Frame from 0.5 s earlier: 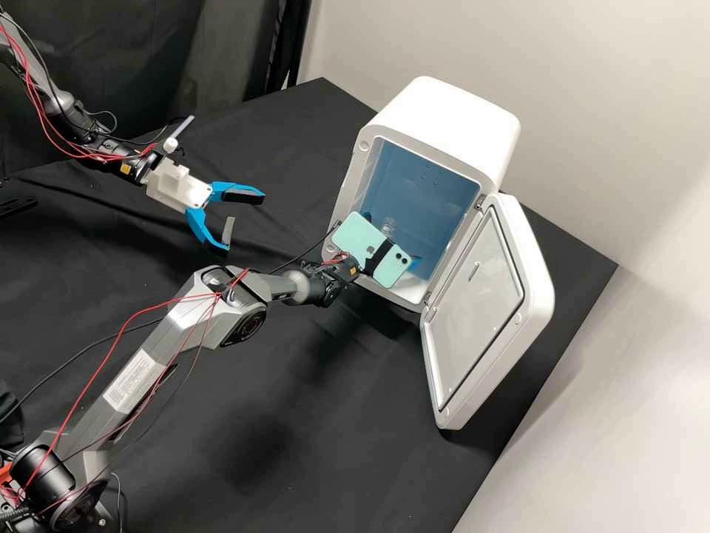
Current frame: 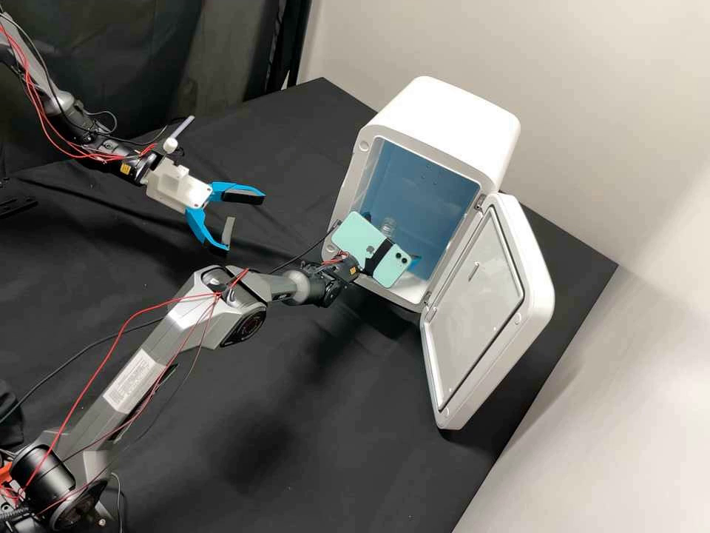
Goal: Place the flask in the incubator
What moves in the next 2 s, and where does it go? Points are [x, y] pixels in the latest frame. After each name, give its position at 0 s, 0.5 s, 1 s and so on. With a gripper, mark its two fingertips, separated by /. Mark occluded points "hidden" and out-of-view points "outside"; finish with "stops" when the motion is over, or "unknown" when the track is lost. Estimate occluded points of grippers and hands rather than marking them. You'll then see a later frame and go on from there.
right gripper: [371, 214]/[419, 260] [371, 208]/[423, 252] [370, 207]/[421, 252] [369, 206]/[421, 253] [366, 201]/[422, 249]

